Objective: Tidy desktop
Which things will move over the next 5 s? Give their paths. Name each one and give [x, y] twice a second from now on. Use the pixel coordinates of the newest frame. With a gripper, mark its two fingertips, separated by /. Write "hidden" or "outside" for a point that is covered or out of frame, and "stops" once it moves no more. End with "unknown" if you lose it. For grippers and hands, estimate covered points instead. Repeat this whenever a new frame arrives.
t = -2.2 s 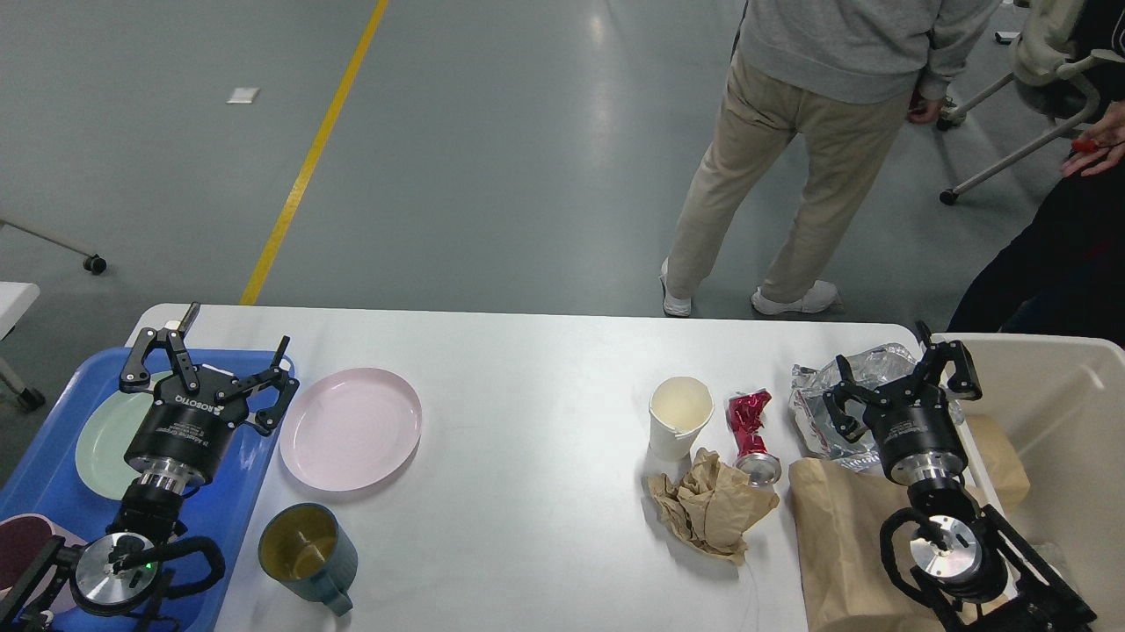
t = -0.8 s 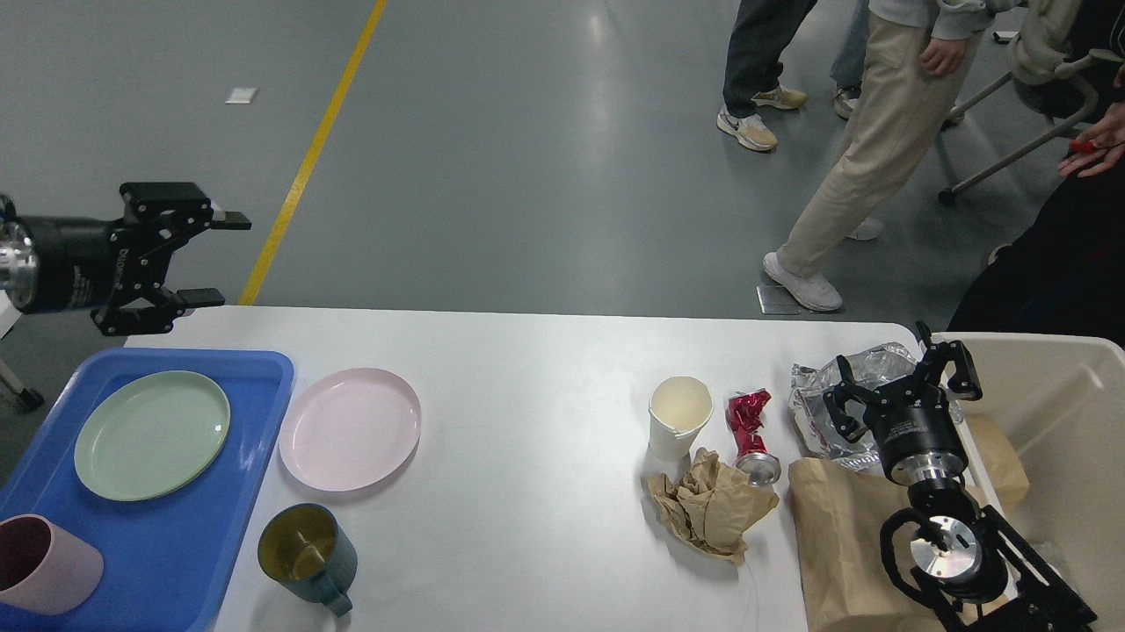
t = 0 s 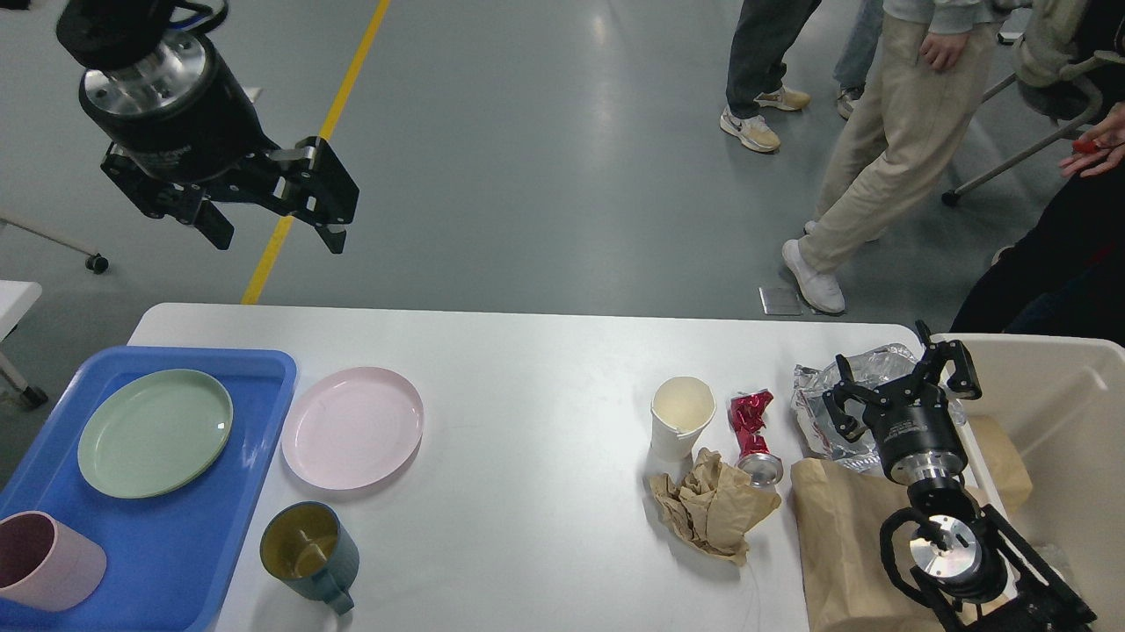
dark teal mug: [309, 555] [309, 555] [309, 555] [309, 555] [309, 555] [309, 555] [301, 533] [285, 493] [256, 420] [171, 419] [116, 450]
robot's left gripper: [354, 252]/[249, 241] [366, 337]/[250, 343] [317, 402]/[210, 425] [277, 497]/[188, 520] [306, 549]/[229, 572] [299, 550]/[256, 564] [266, 579]/[266, 579] [265, 567]/[265, 567] [212, 424]/[212, 424] [141, 384]/[141, 384] [68, 511]/[68, 511]

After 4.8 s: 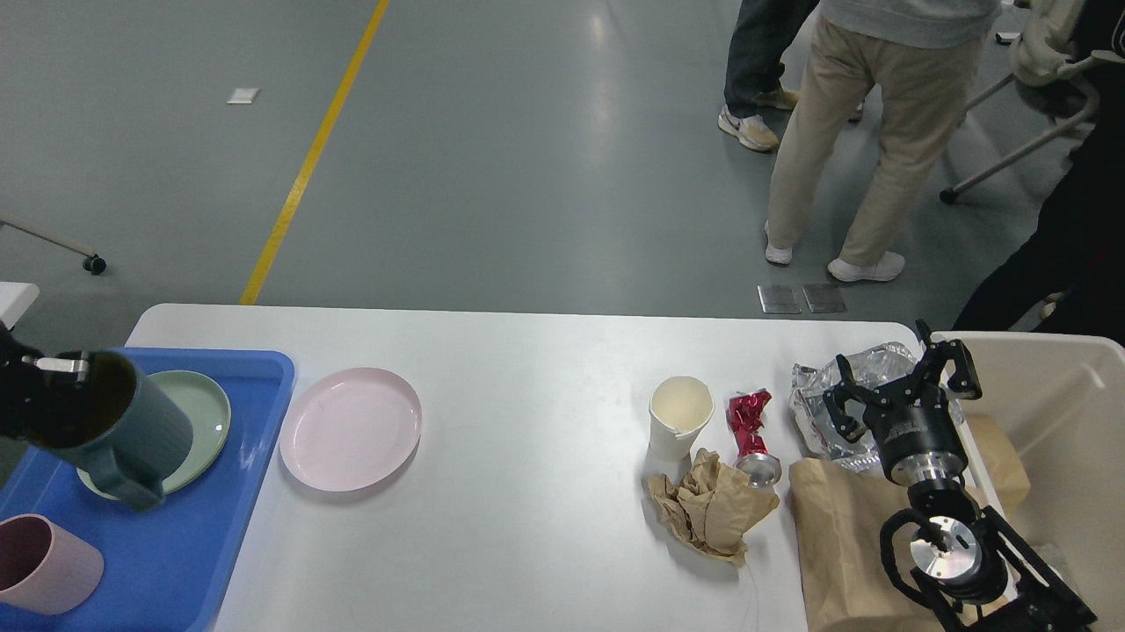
dark teal mug: [116, 427] [116, 492] [117, 554] [126, 555] [132, 554] stops
robot's left gripper: [66, 455]/[66, 455] [74, 558]/[74, 558] [86, 565]/[74, 570] [134, 544]/[54, 583] [136, 555]/[55, 595] [134, 452]/[38, 479] [294, 300]/[186, 316] [321, 334]/[225, 364] [286, 420]/[230, 471] [296, 444]/[259, 500] [329, 453]/[306, 491]

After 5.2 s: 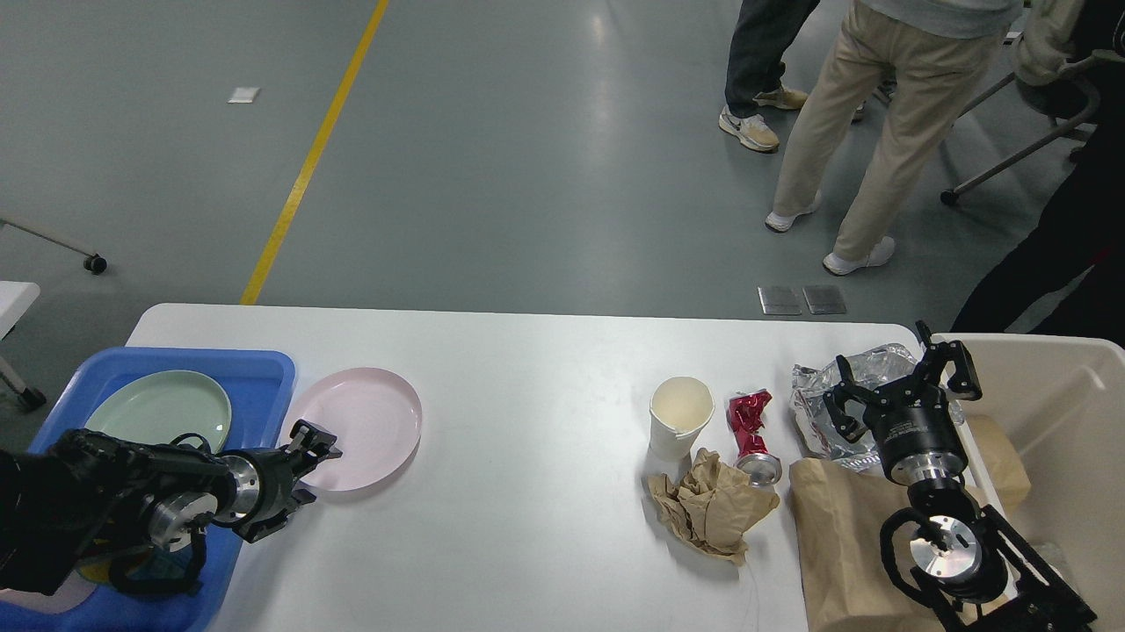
pink plate: [352, 428] [355, 425] [362, 428] [372, 432] [353, 374] [288, 266] [139, 312] [118, 403] [132, 408] [152, 419] [165, 427]
robot's left gripper: [328, 458]/[311, 485] [320, 467]/[310, 486] [322, 481]/[320, 484] [328, 489]/[328, 489] [291, 442]/[291, 442] [193, 317]/[193, 317] [36, 374]/[36, 374] [56, 466]/[56, 466] [93, 467]/[92, 468] [108, 446]/[68, 499] [55, 283]/[19, 352]

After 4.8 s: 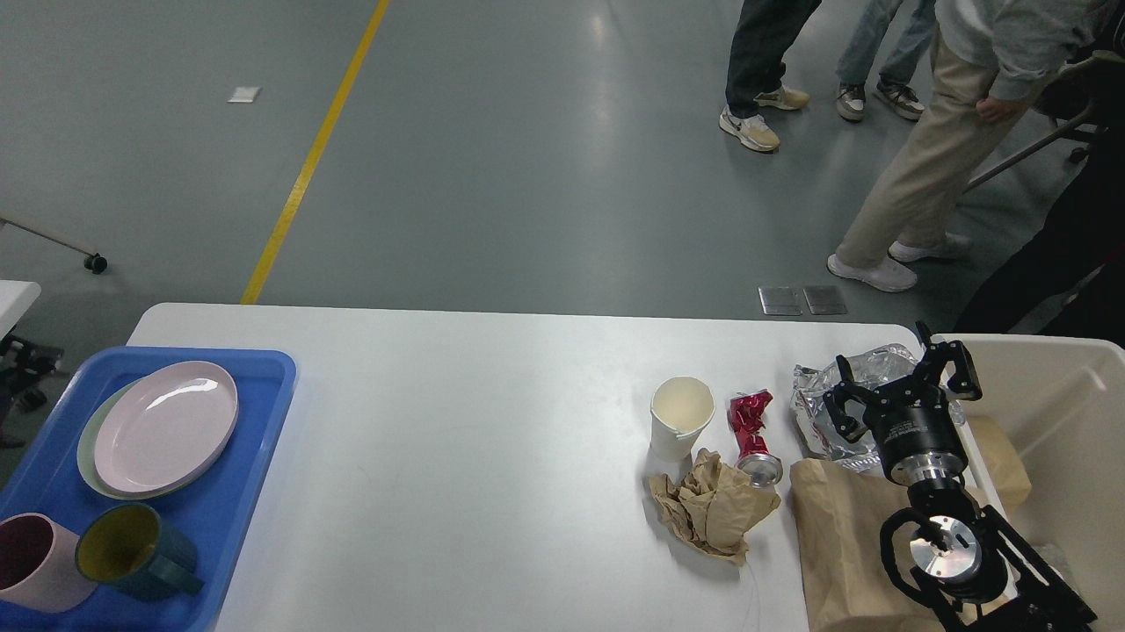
robot's left gripper: [50, 370]/[5, 439] [111, 141]/[134, 219] [224, 190]/[294, 235] [209, 284]/[287, 310] [216, 284]/[293, 311] [207, 276]/[286, 303] [257, 297]/[330, 322] [258, 287]/[332, 312] stops

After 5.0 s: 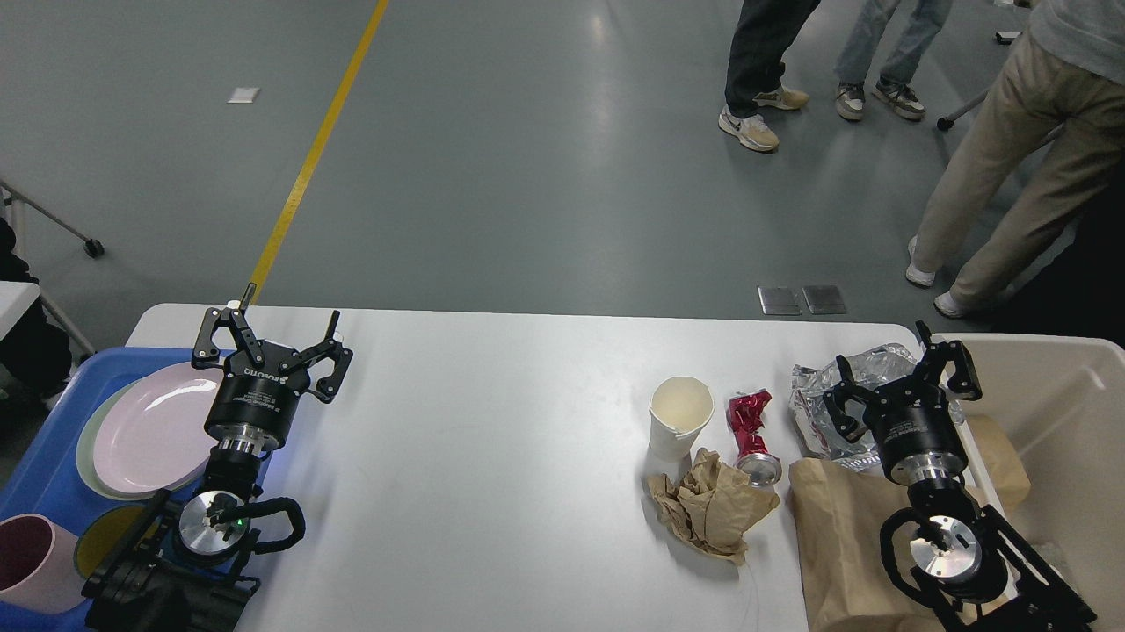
robot's right gripper: [912, 318]/[840, 350] [912, 318]/[840, 350] [884, 304]/[815, 337] [911, 305]/[842, 335] [877, 350]/[817, 386] [860, 321]/[801, 360] [905, 259]/[835, 295] [907, 243]/[872, 304] [837, 241]/[886, 280] [883, 295]/[983, 299] [898, 344]/[1015, 344]

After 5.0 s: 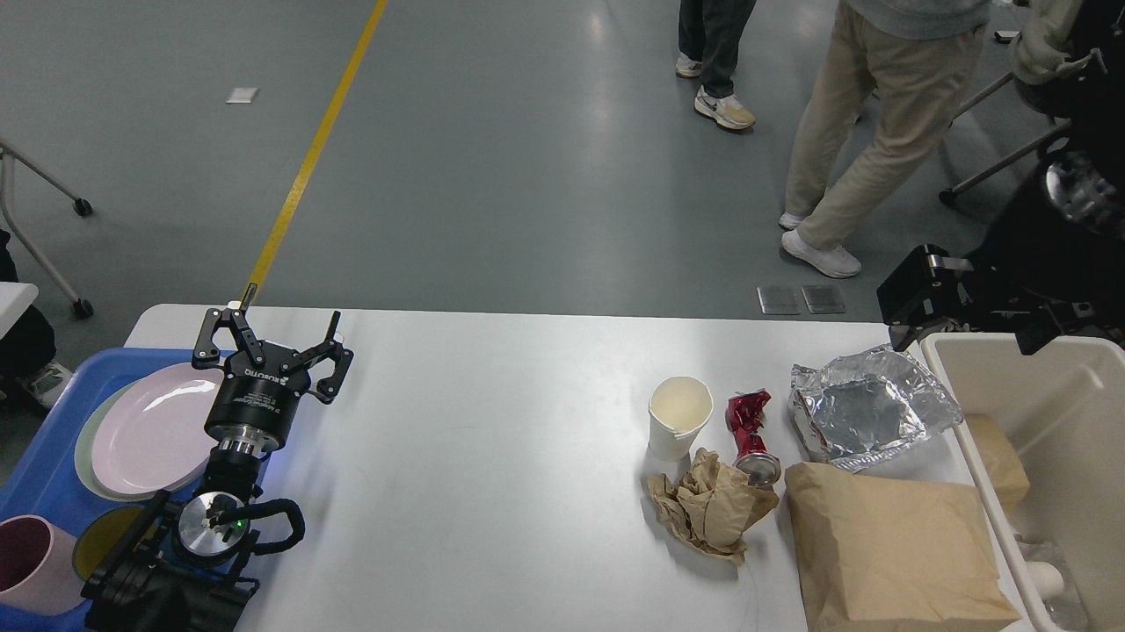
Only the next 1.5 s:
robot's right gripper: [893, 343]/[1010, 344] [811, 466]/[903, 471] [792, 538]/[873, 539] [789, 567]/[852, 568]

